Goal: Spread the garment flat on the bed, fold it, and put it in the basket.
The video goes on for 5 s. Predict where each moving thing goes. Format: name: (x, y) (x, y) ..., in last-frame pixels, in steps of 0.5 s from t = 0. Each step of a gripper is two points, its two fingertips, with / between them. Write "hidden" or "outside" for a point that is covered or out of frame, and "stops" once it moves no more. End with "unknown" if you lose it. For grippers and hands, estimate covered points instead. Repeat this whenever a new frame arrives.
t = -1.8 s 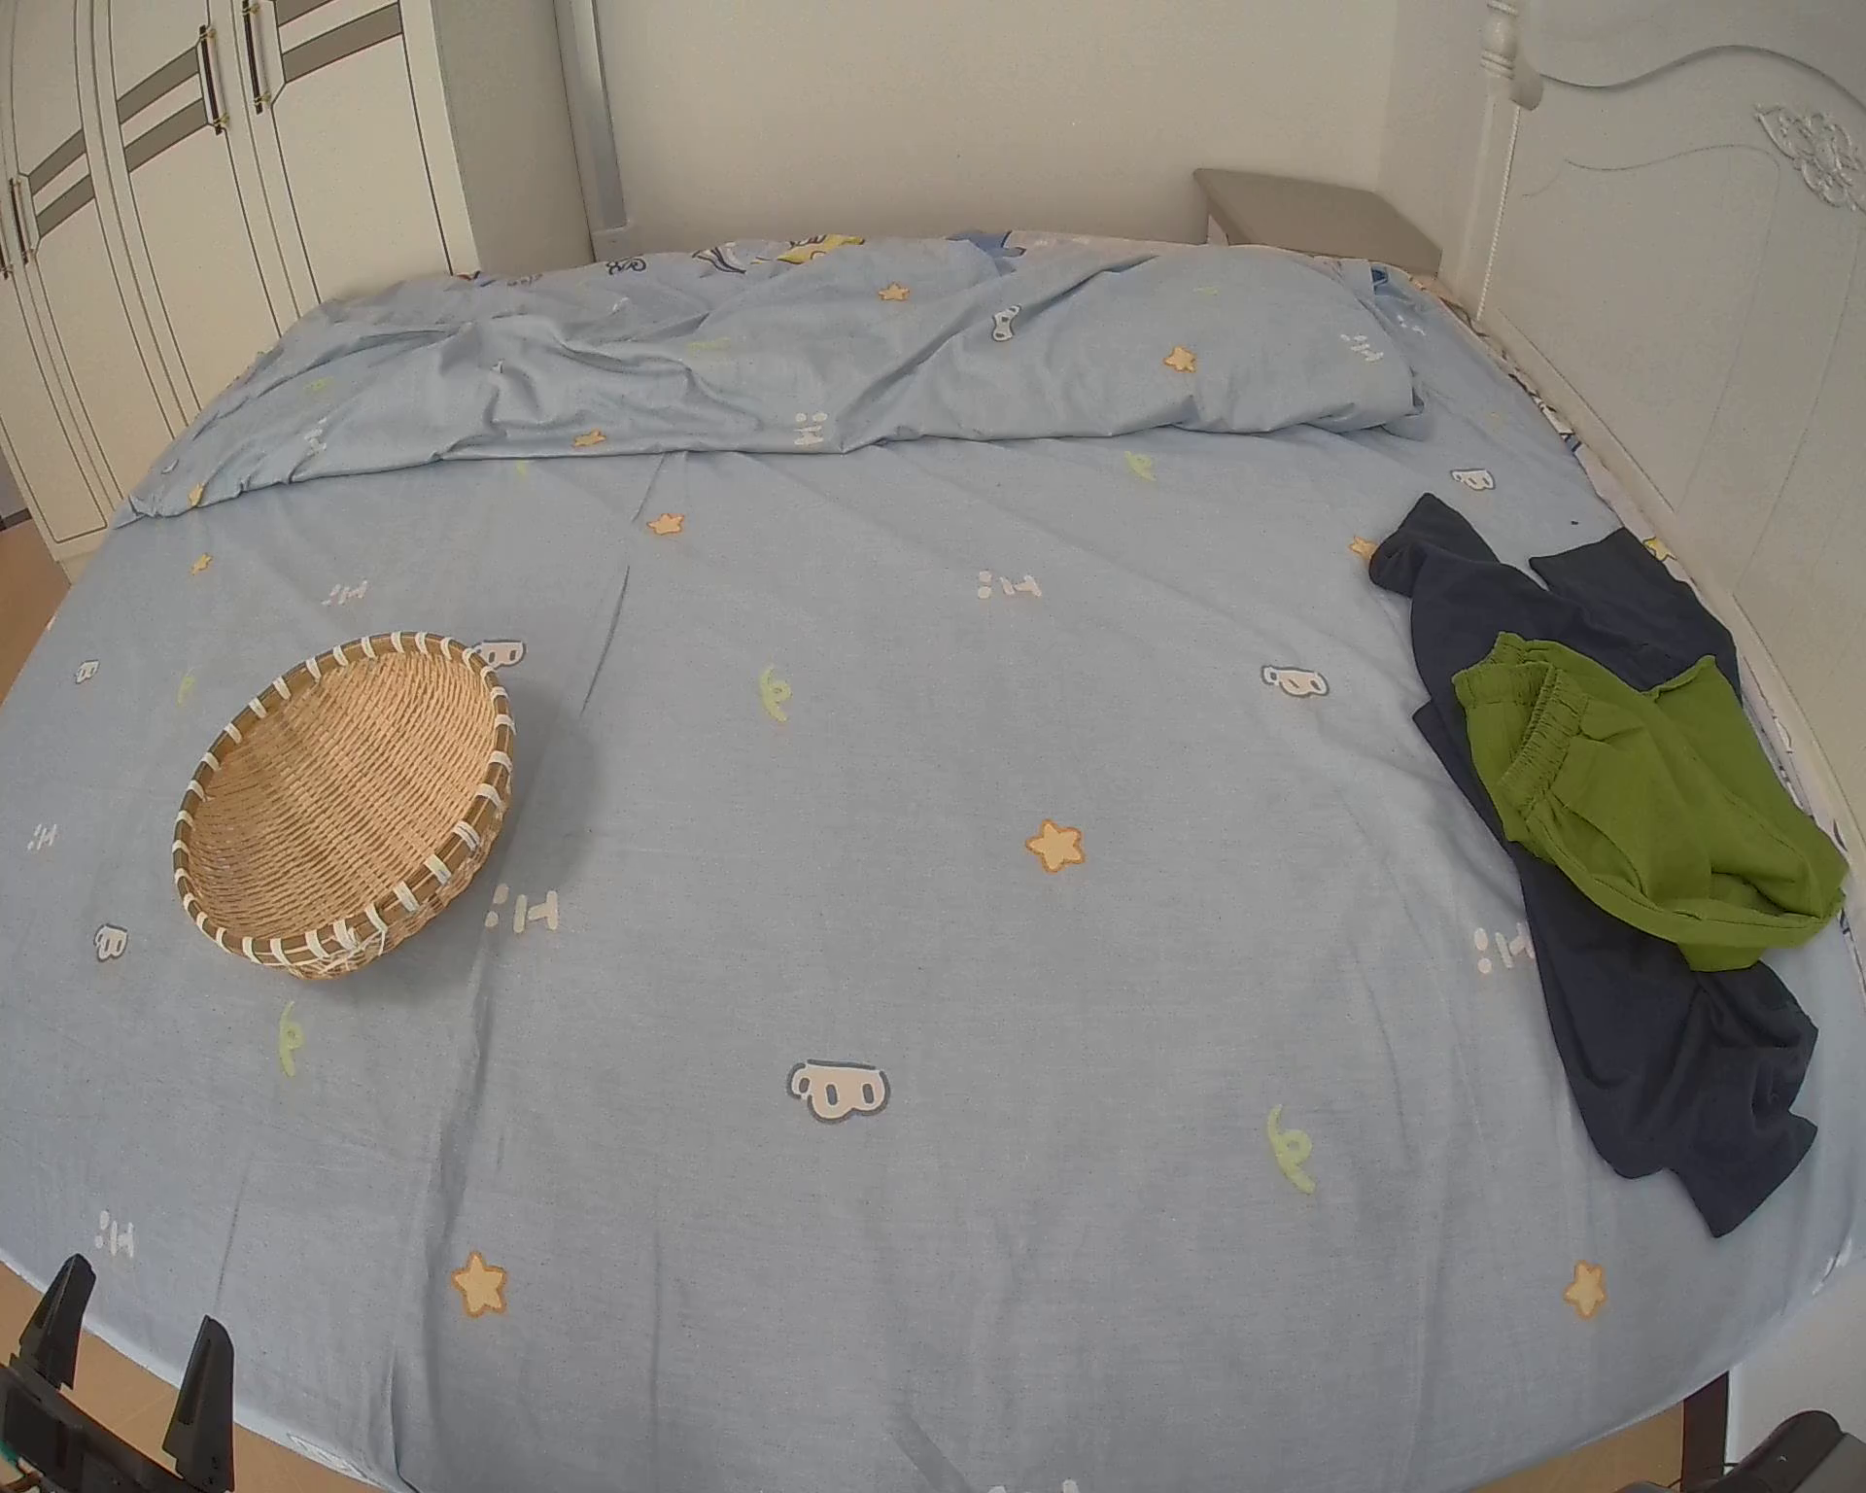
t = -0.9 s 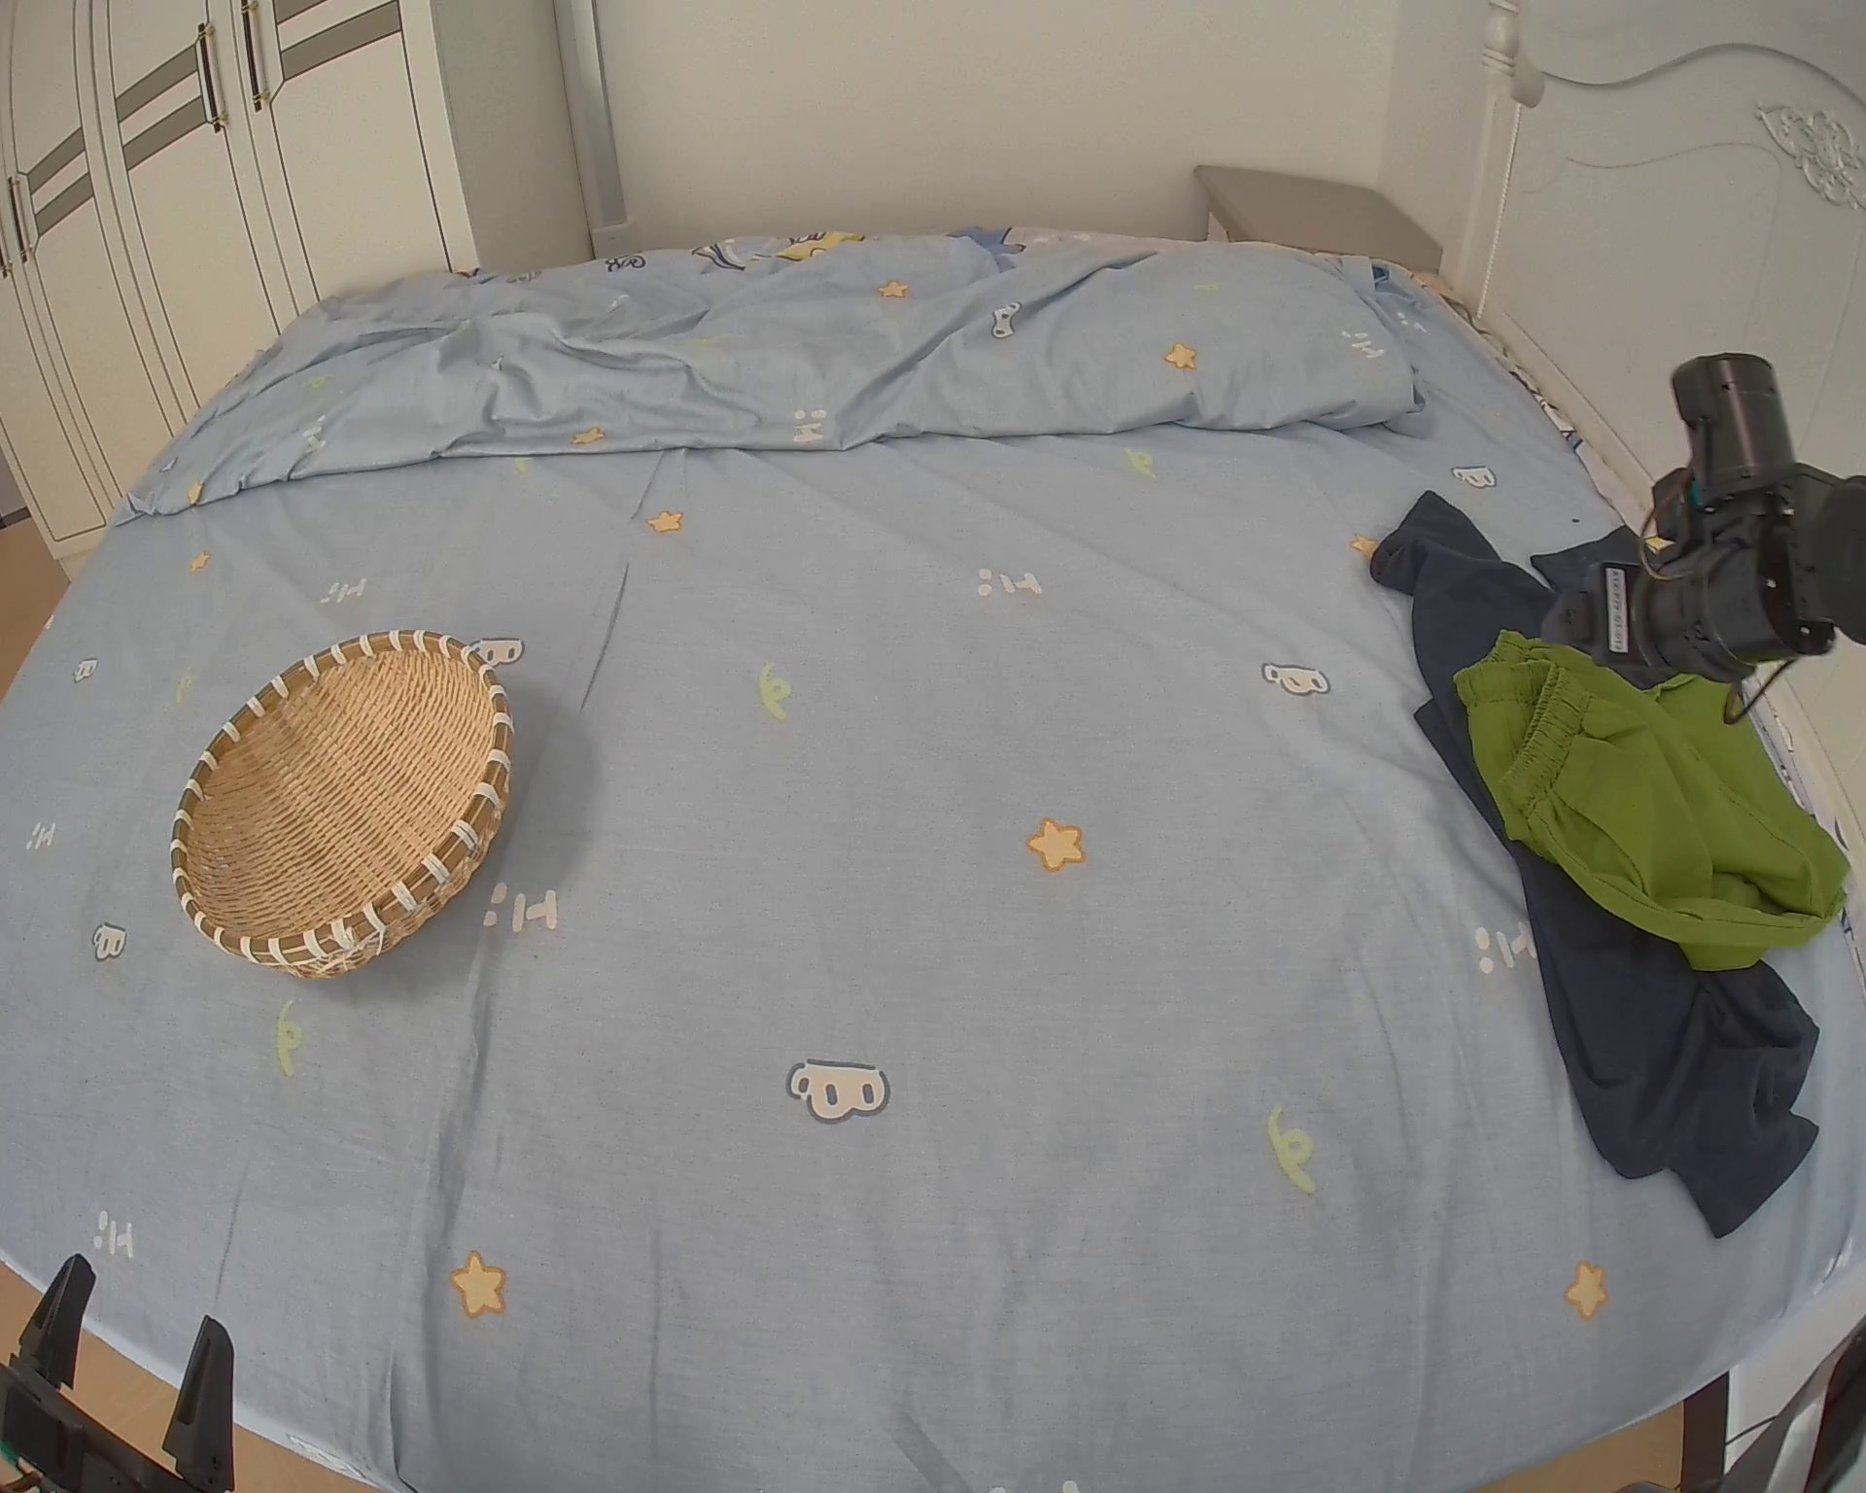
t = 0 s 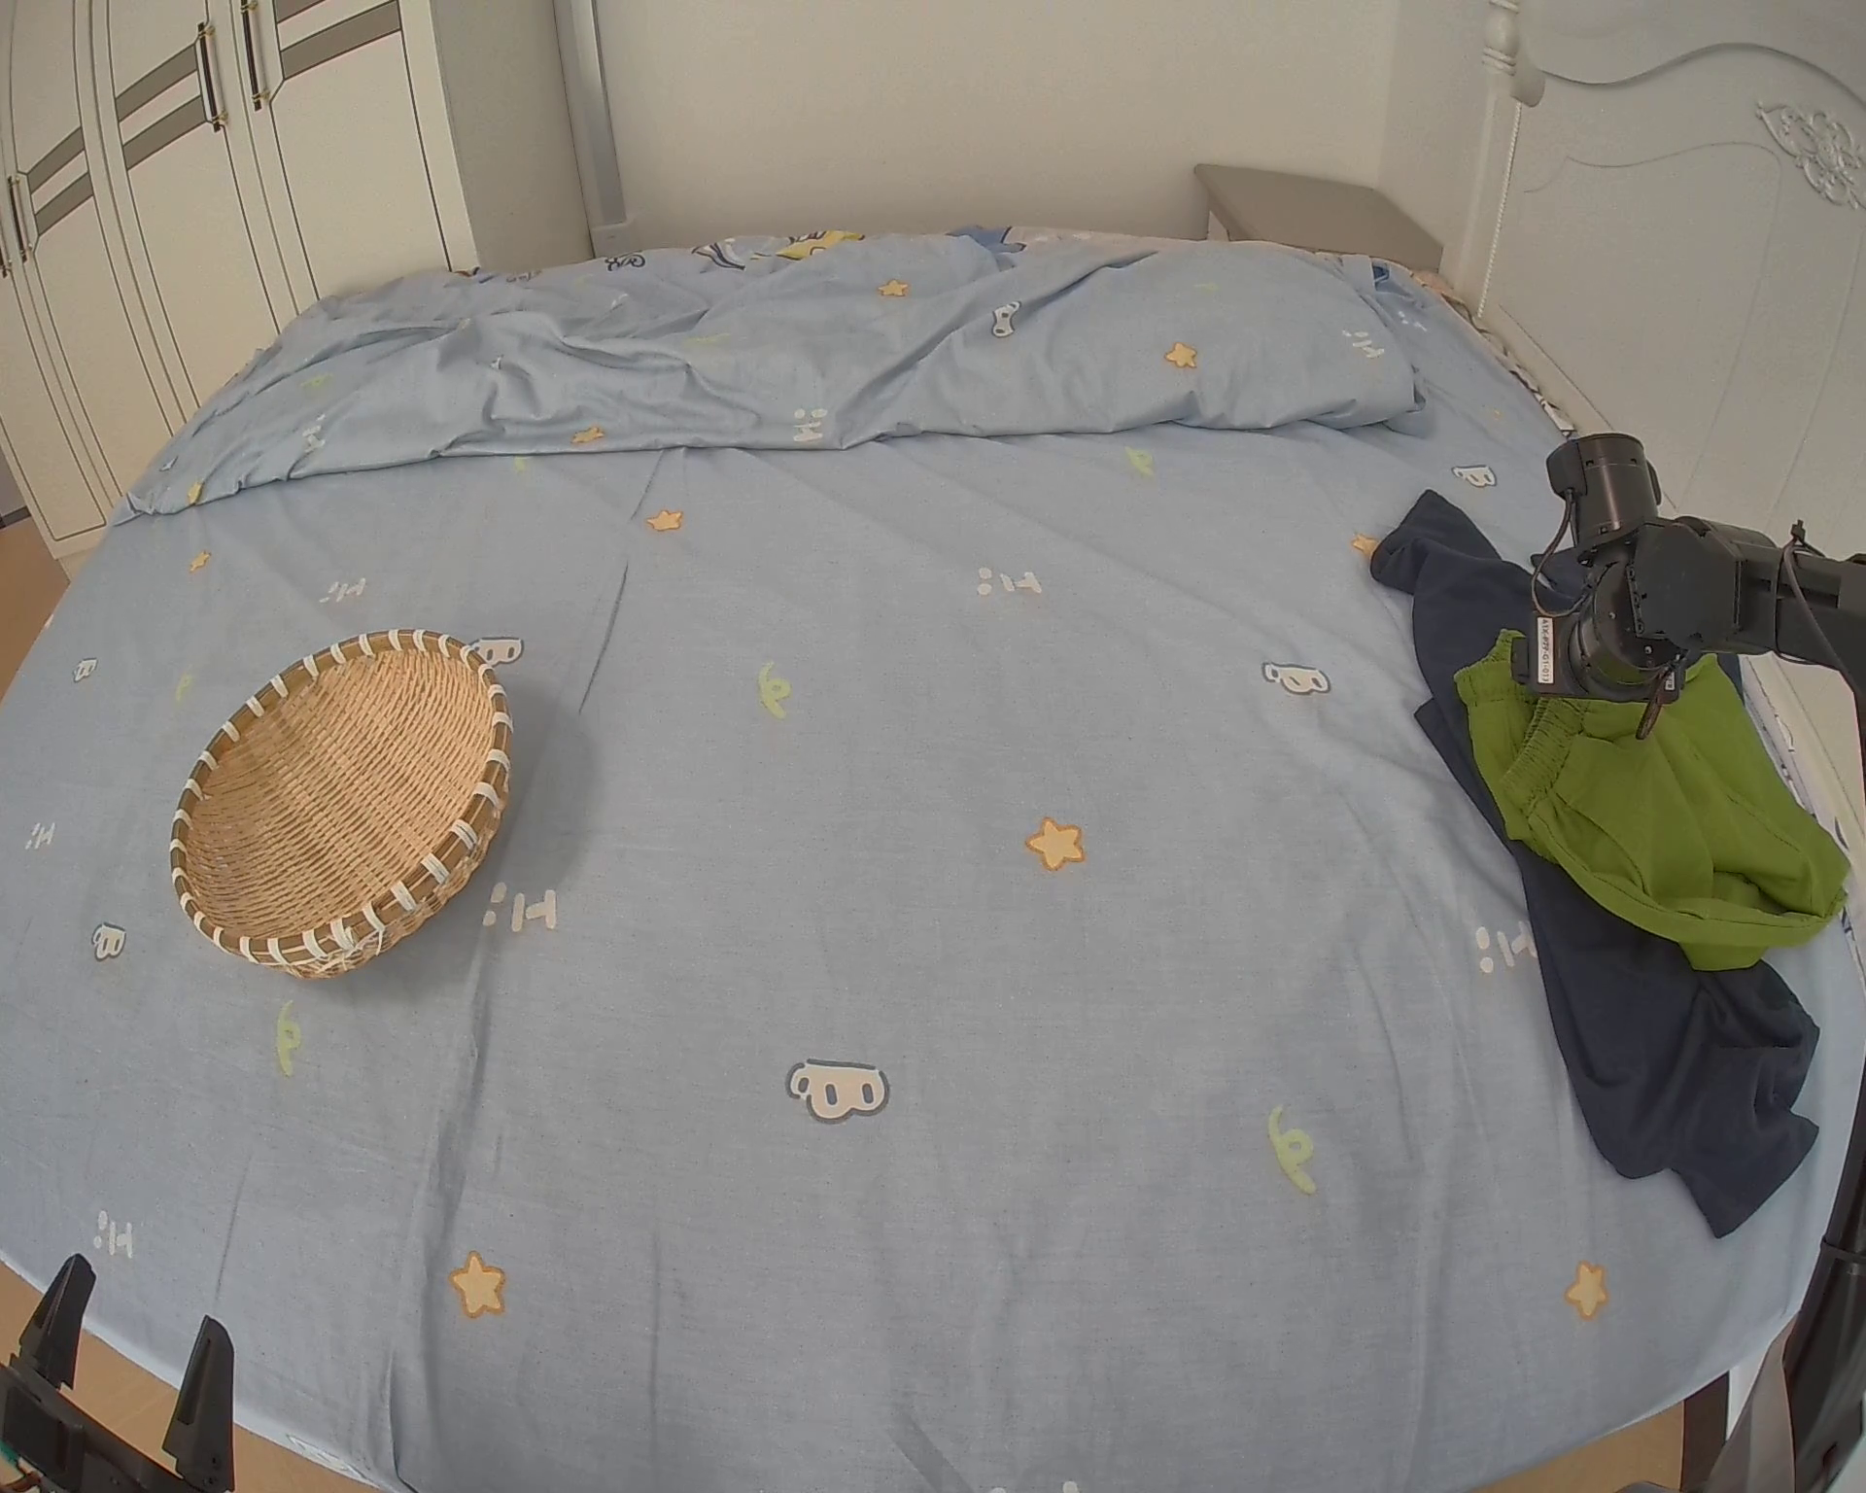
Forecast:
green shorts: (1642, 796) (1642, 796) (1642, 799) (1644, 812) (1607, 806) (1465, 798) (1305, 872) (1183, 964) (1138, 992) stops
robot's right gripper: (1518, 681)/(1633, 683) (1542, 690)/(1594, 690) (1557, 684)/(1567, 685) (1544, 744)/(1555, 746) (1456, 742)/(1467, 748) (1342, 492)/(1354, 503) (1019, 659)/(1036, 665) (833, 788)/(851, 793) (723, 851)/(918, 887) (990, 800)/(1144, 863) (1348, 847)/(1430, 928)

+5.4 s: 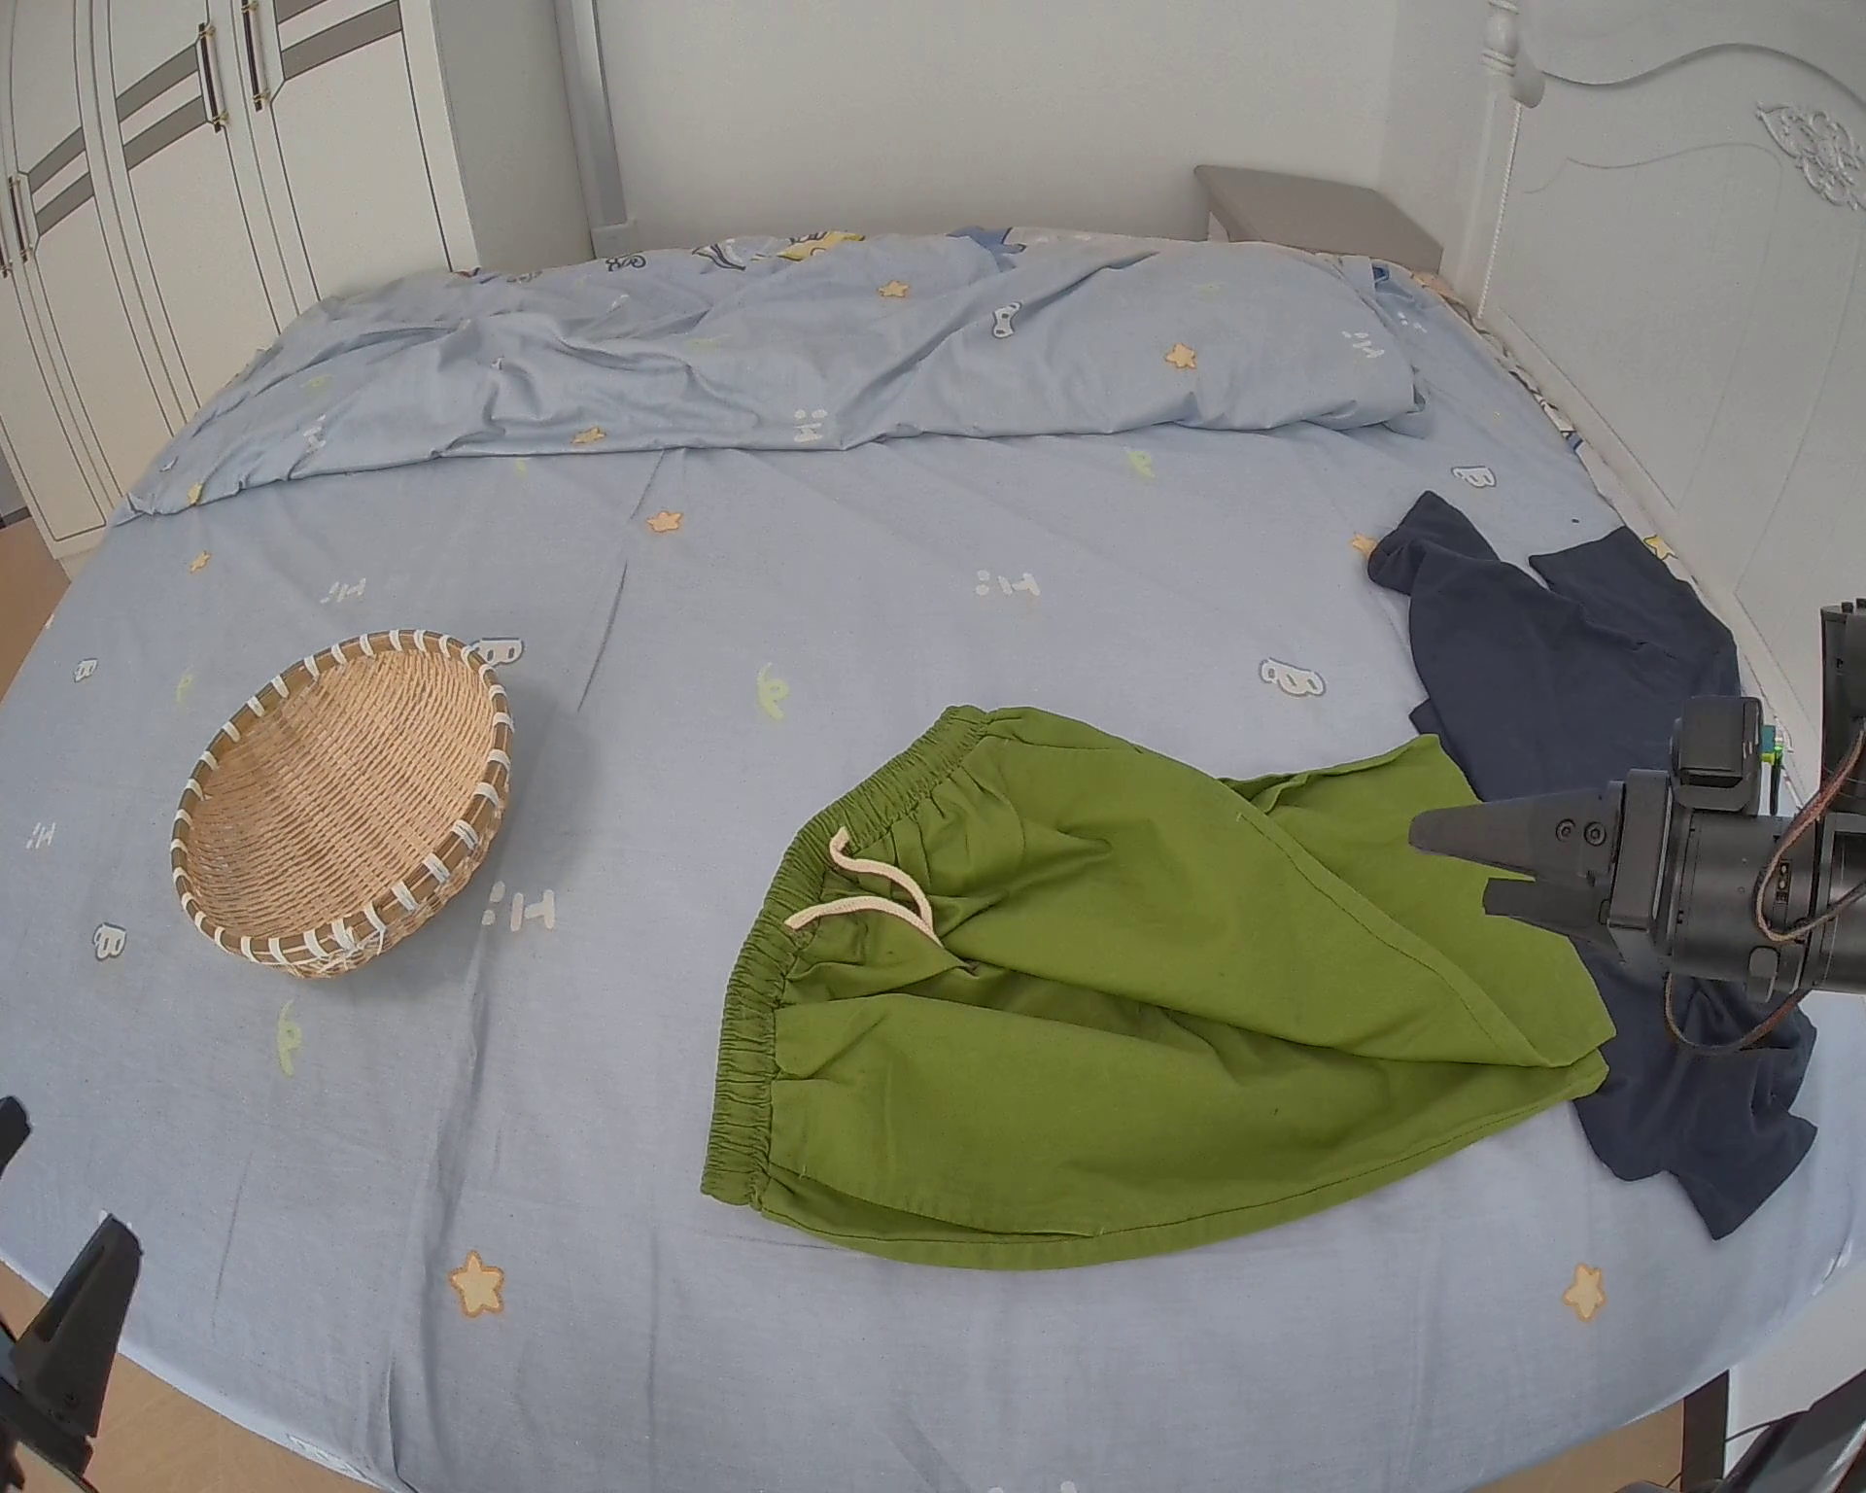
green shorts: (1131, 997) (1131, 997) (1131, 997) (1131, 997) (1131, 997) (1084, 1002) (966, 1039) (943, 1070) stops
robot's left gripper: (12, 1089)/(109, 1212) (378, 1067)/(441, 1107) (624, 1128)/(701, 1094) (702, 1186)/(783, 1147) (752, 1139)/(777, 1121) (680, 1109)/(686, 1099) (455, 1139)/(455, 1129) (477, 1217)/(478, 1211) stops
robot's right gripper: (1407, 836)/(1479, 895) (1410, 831)/(1489, 876) (1381, 844)/(1467, 883) (1366, 859)/(1452, 893) (1364, 863)/(1449, 898) (1361, 874)/(1446, 911) (1353, 980)/(1438, 1015) (1388, 1105)/(1476, 1120) (1371, 1198)/(1451, 1196) (1344, 1194)/(1409, 1195) (1334, 1188)/(1396, 1196)

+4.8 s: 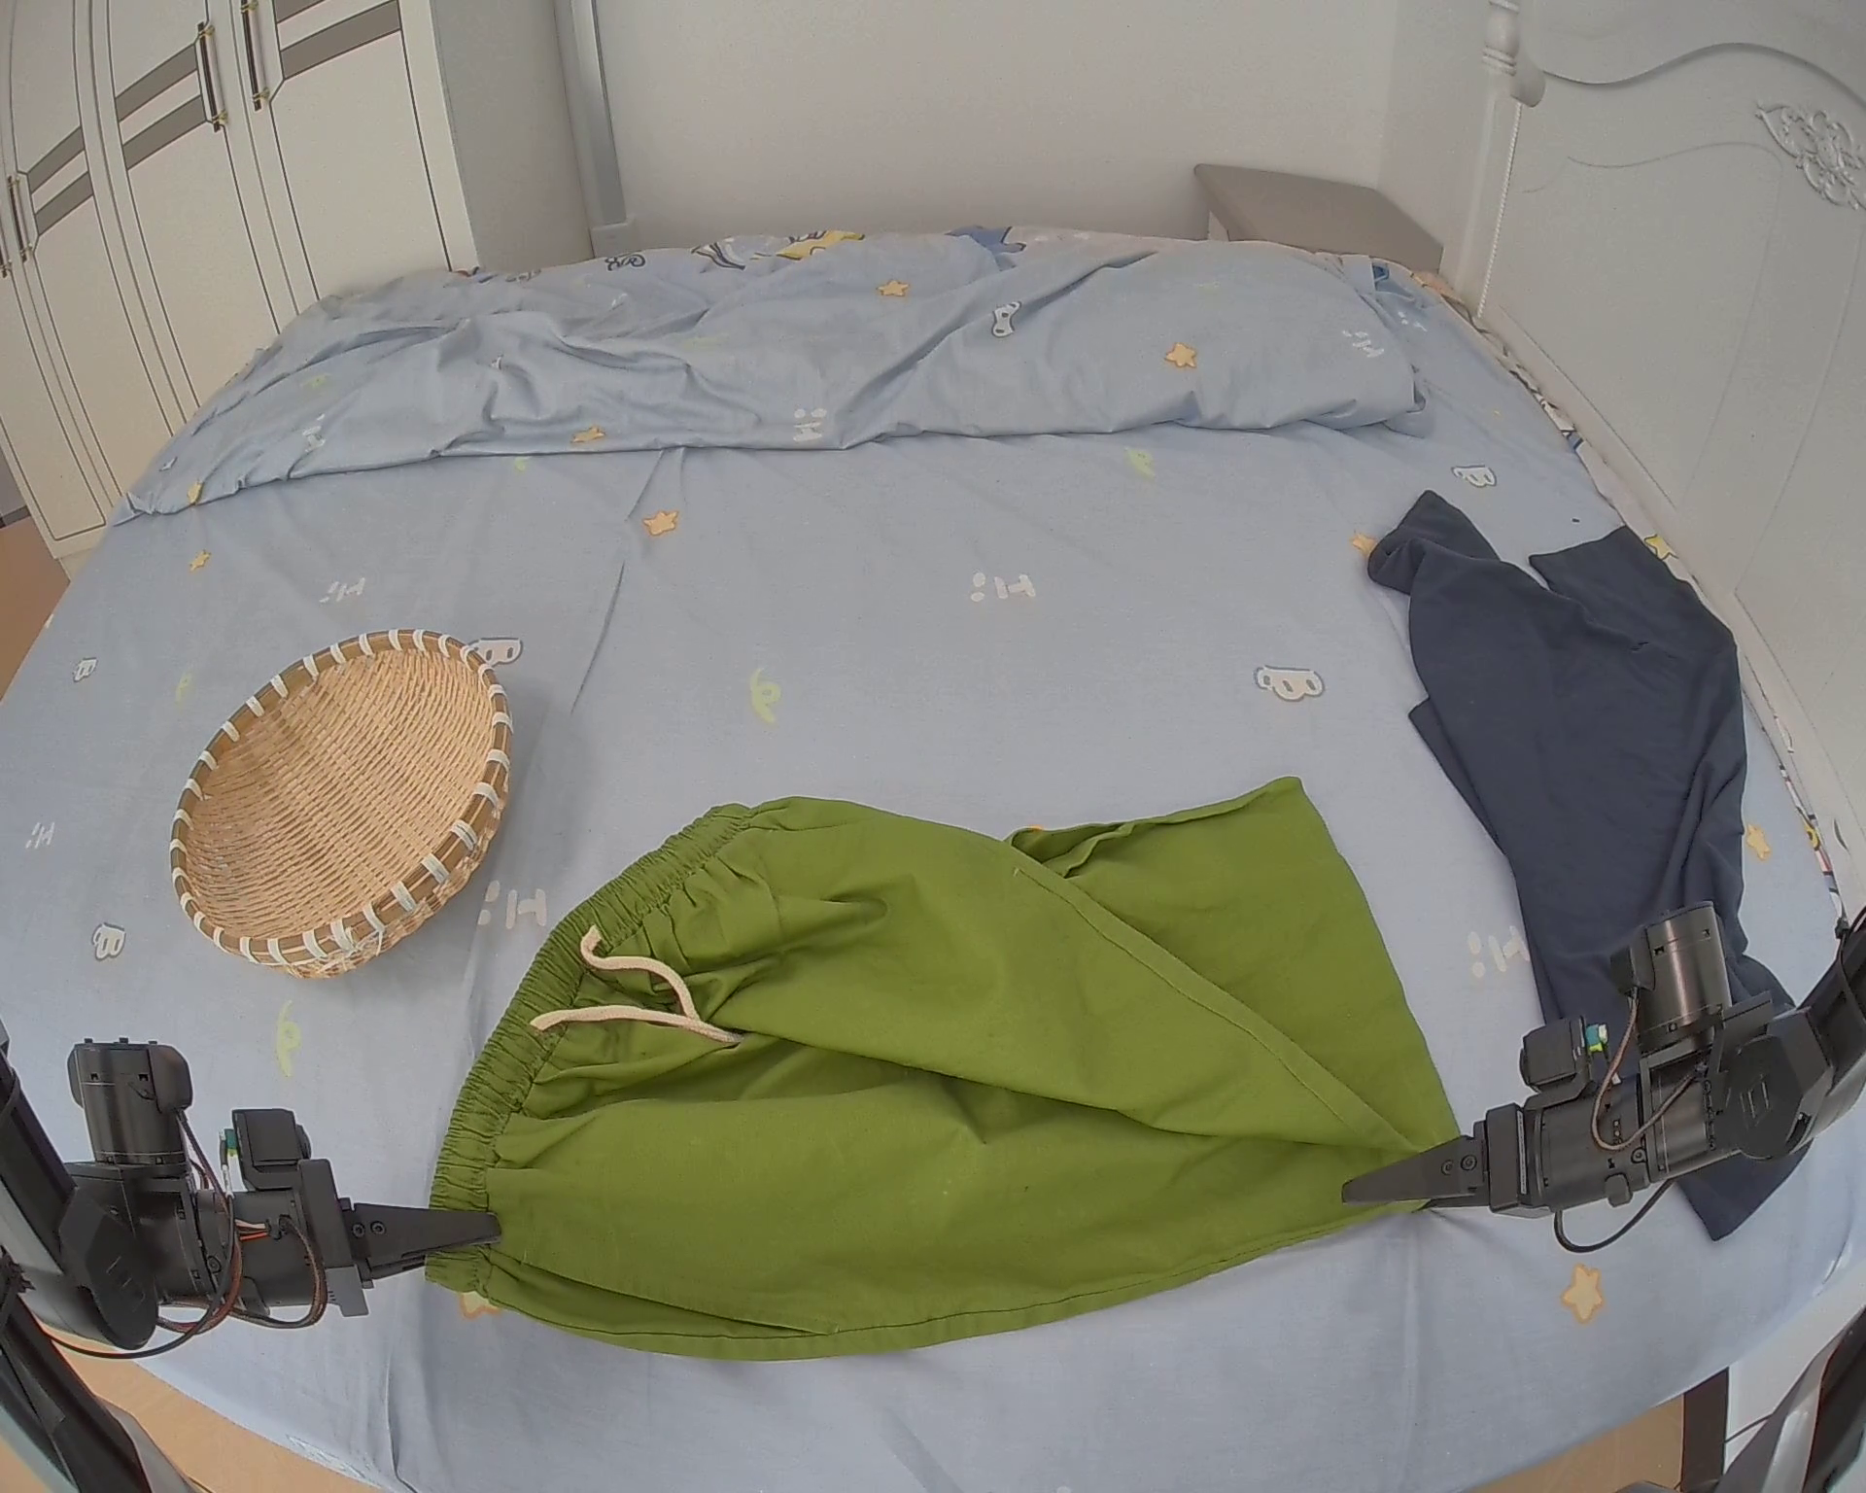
green shorts: (945, 1073) (945, 1073) (948, 1080) (951, 1090) (955, 1116) (959, 1143) (962, 1163) stops
robot's left gripper: (482, 1221)/(484, 1215) (483, 1222)/(484, 1216) (484, 1224)/(485, 1218) (482, 1234)/(484, 1228) (497, 1307)/(503, 1303) (496, 1338)/(503, 1336) (480, 1341)/(521, 1330) (425, 1269)/(486, 1246) (390, 1011)/(455, 965) (534, 787)/(634, 730) (644, 886)/(751, 839)
robot's right gripper: (1338, 1197)/(1401, 1204) (1329, 1179)/(1388, 1188) (1354, 1191)/(1362, 1192) (1375, 1219)/(1381, 1220) (1415, 1302)/(1422, 1302) (1412, 1326)/(1419, 1325) (1379, 1334)/(1440, 1328) (1414, 1262)/(1478, 1252) (1491, 1088)/(1550, 1086) (1500, 878)/(1555, 883) (1496, 864)/(1548, 864)

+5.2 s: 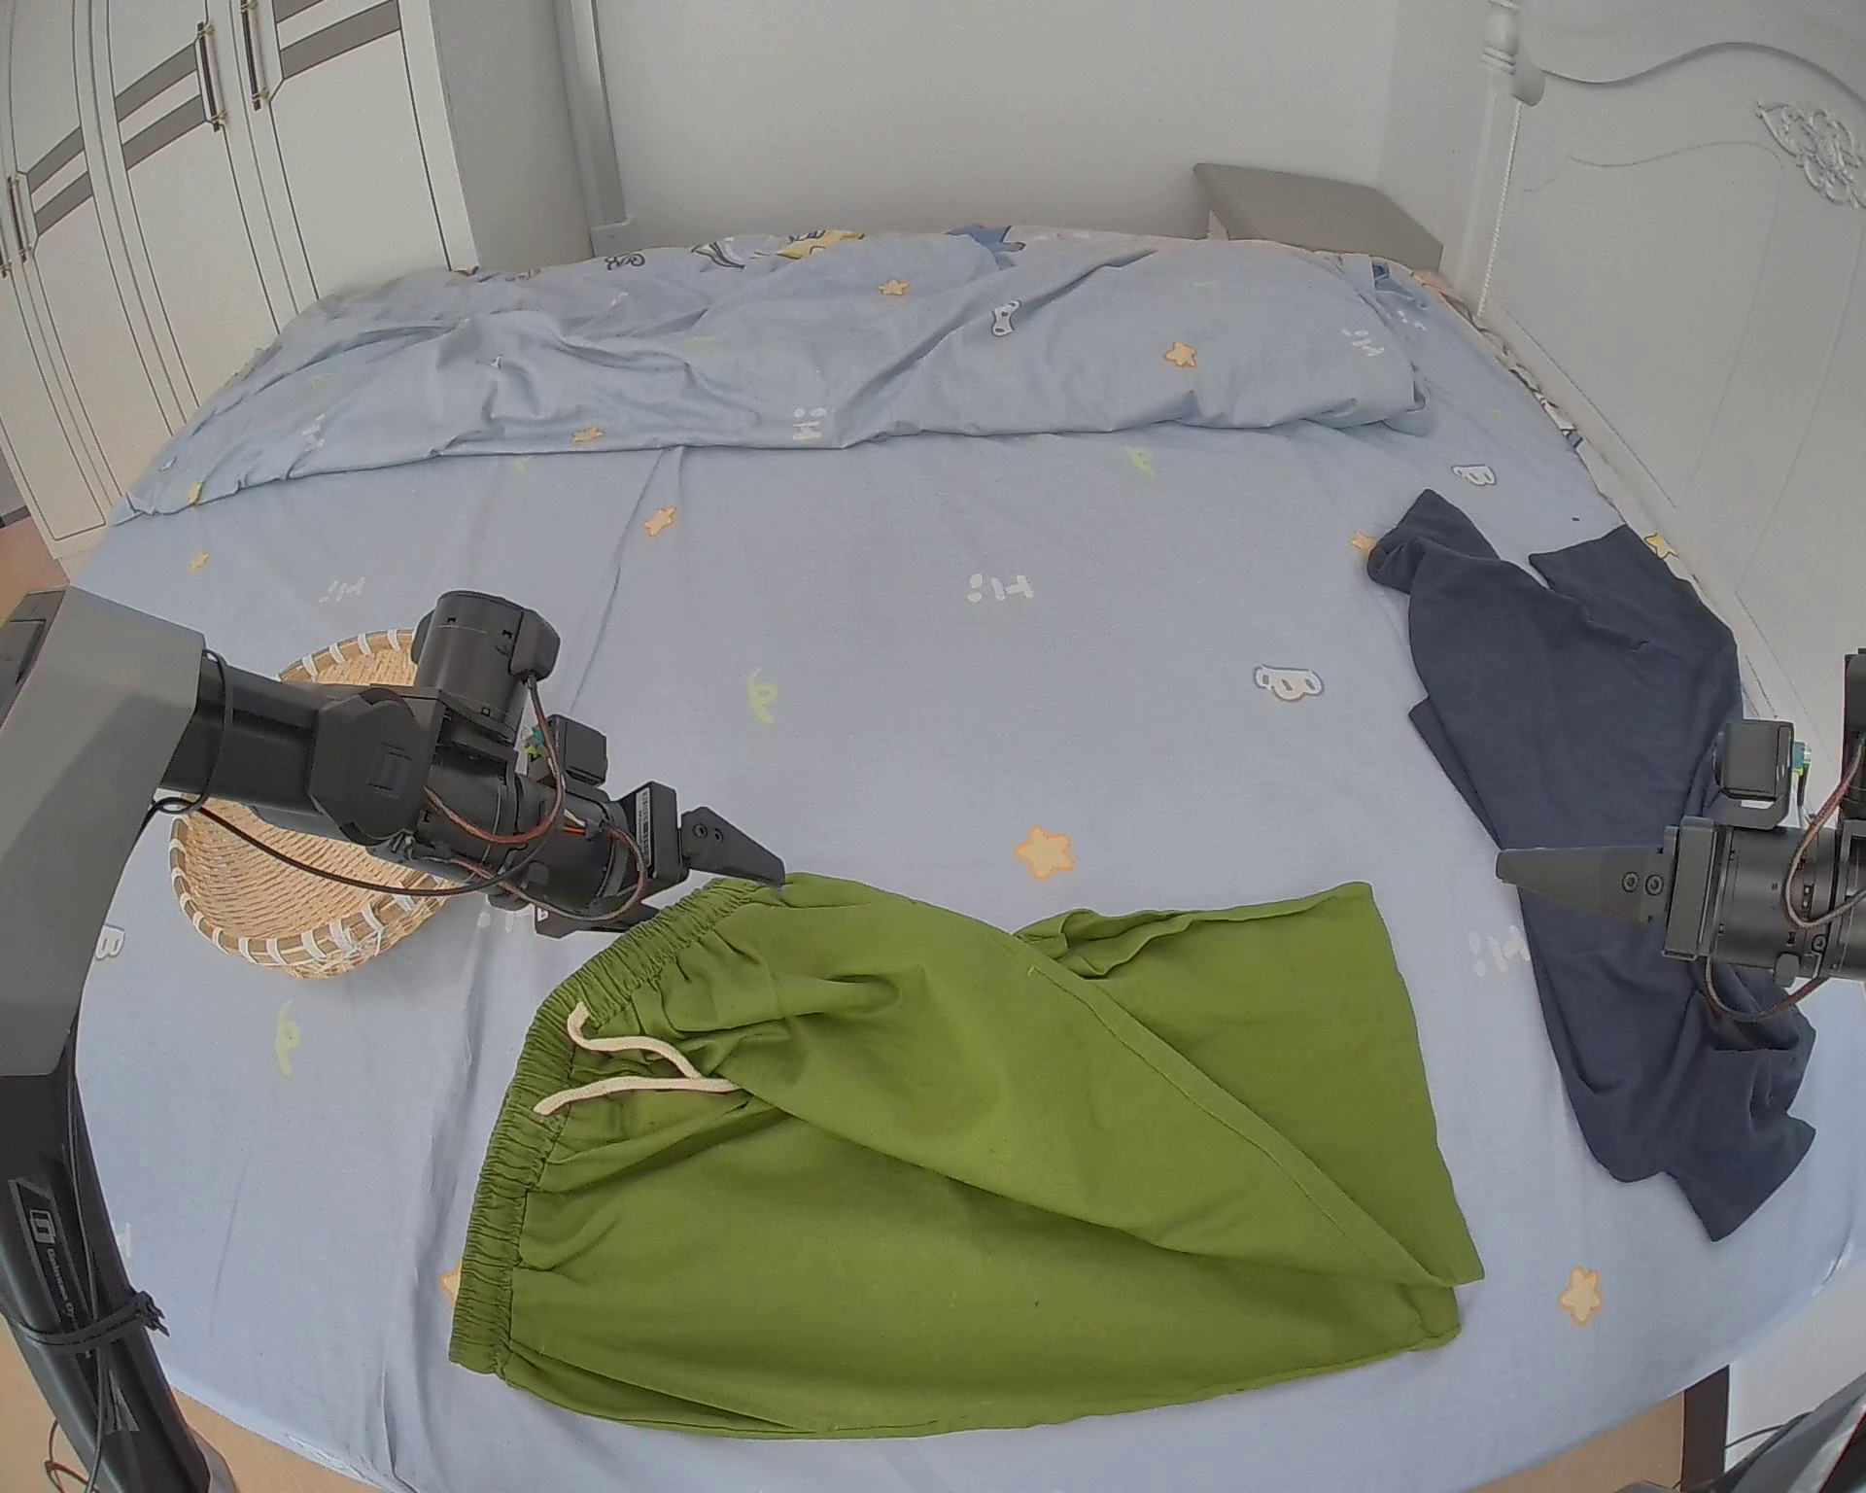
green shorts: (962, 1163) (962, 1163) (939, 1137) (920, 1120) (918, 1120) (918, 1120) (918, 1120) (918, 1117) (949, 1042) (968, 996) (965, 989)
robot's left gripper: (661, 911)/(769, 866) (714, 920)/(725, 916) (651, 838)/(662, 832) (592, 803)/(603, 796) (601, 810)/(612, 804) (598, 805)/(609, 799) (598, 806)/(609, 800) (584, 809)/(595, 803) (546, 731)/(556, 726) stops
robot's right gripper: (1495, 867)/(1546, 866) (1494, 866)/(1546, 865) (1495, 862)/(1549, 862) (1467, 915)/(1526, 927) (1433, 1027)/(1497, 1043) (1380, 1084)/(1446, 1088) (1401, 1085)/(1406, 1085) (1415, 1046)/(1420, 1046) (1472, 780)/(1475, 781) (1455, 615)/(1459, 617) (1440, 621)/(1444, 623)

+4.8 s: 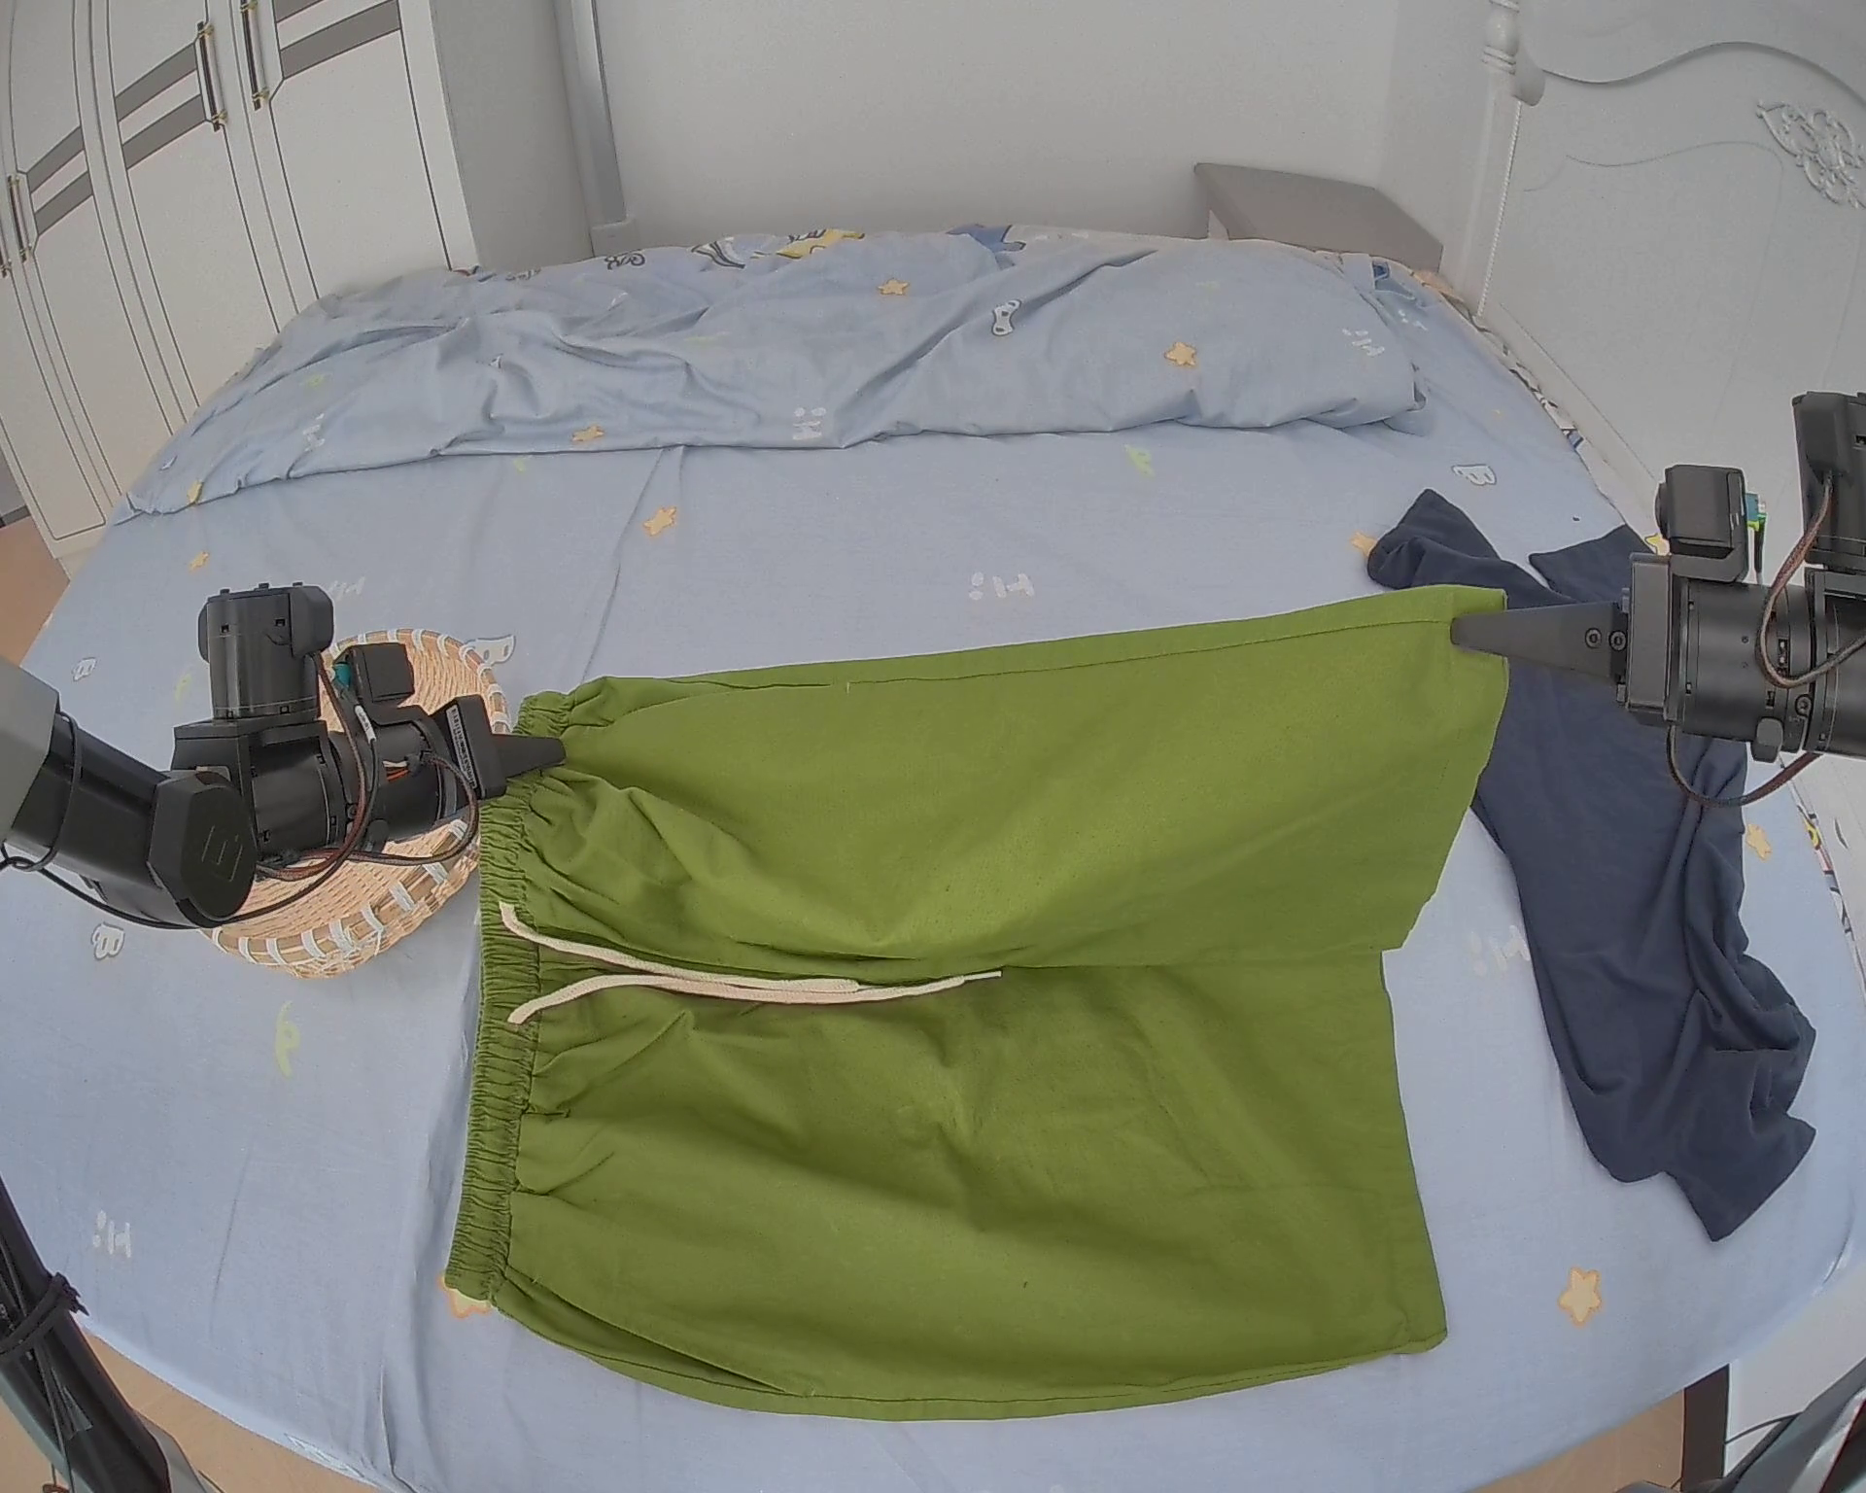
green shorts: (968, 994) (964, 981) (961, 967) (955, 949) (947, 950) (945, 975) stops
robot's left gripper: (538, 746)/(548, 741) (530, 697)/(540, 692) (544, 691)/(553, 687) (549, 668)/(558, 663) (556, 662)/(565, 658) (548, 668)/(577, 655) (532, 655)/(616, 618) (522, 669)/(609, 620) (486, 1006)/(549, 938) (441, 1178)/(488, 1126) (458, 1172)/(509, 1129)
robot's right gripper: (1449, 633)/(1453, 634) (1404, 597)/(1408, 598) (1336, 568)/(1341, 569) (1318, 531)/(1323, 533) (1295, 569)/(1300, 570) (1281, 596)/(1304, 601) (1256, 588)/(1332, 608) (1304, 648)/(1381, 688) (1380, 926)/(1453, 967) (1411, 1048)/(1478, 1070) (1410, 1052)/(1476, 1072)

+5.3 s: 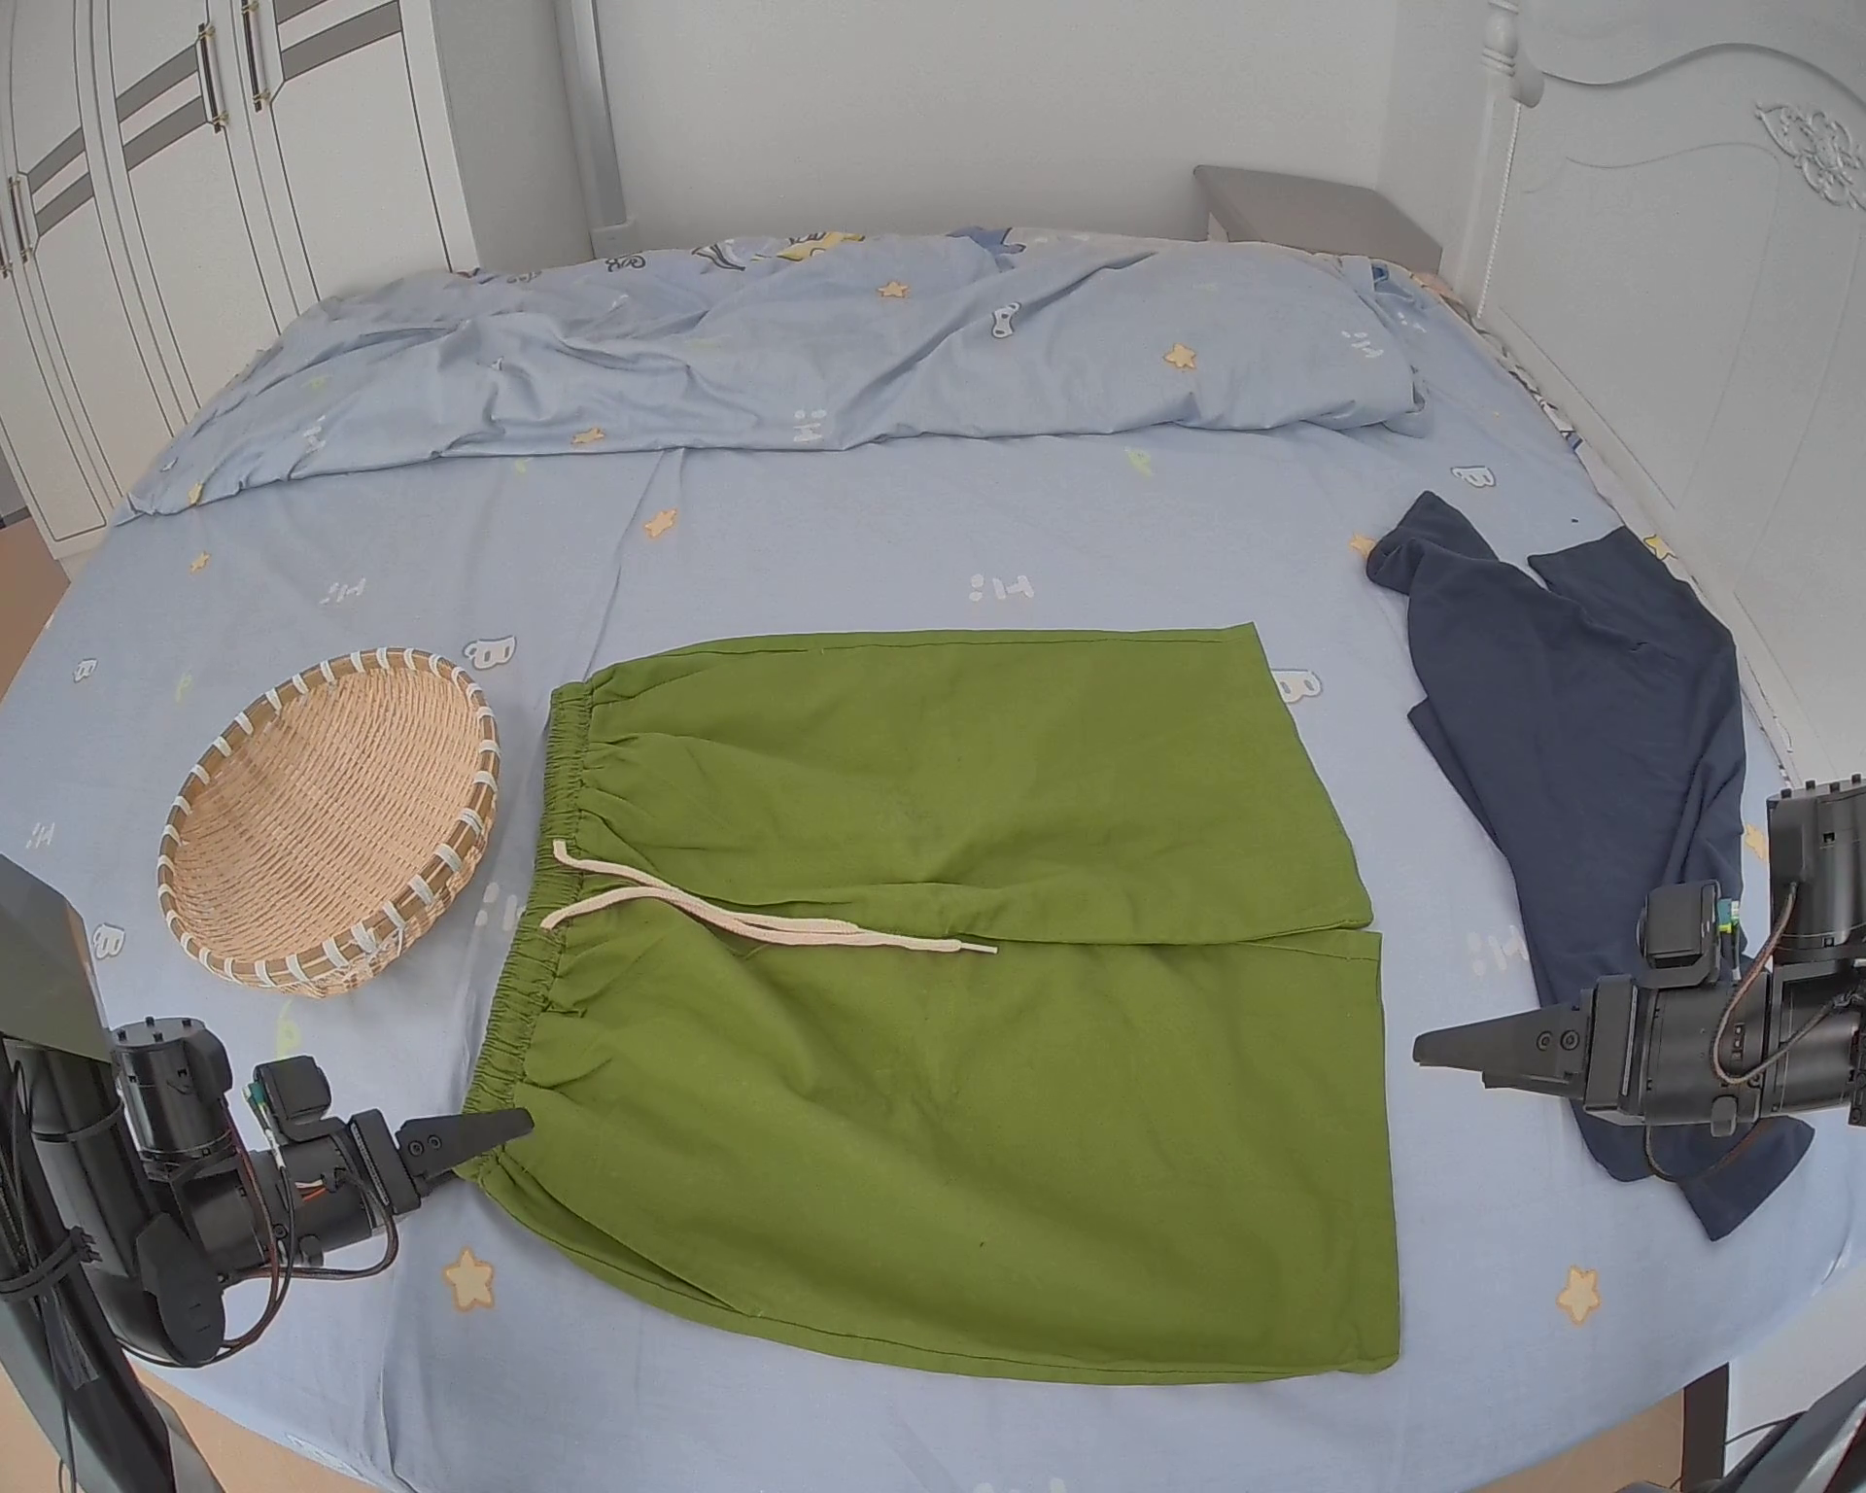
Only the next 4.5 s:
robot's left gripper: (464, 1147)/(514, 1112) (496, 1174)/(500, 1170) (485, 1187)/(489, 1181) (488, 1238)/(493, 1233) stops
robot's right gripper: (1410, 1052)/(1476, 1072) (1409, 1050)/(1476, 1070) (1404, 1129)/(1474, 1143) (1369, 1310)/(1448, 1307) (1341, 1336)/(1412, 1323) (1310, 1394)/(1382, 1365) (1310, 1393)/(1384, 1371) (1299, 1379)/(1363, 1367) (1307, 1370)/(1370, 1364) (1340, 1357)/(1364, 1356)

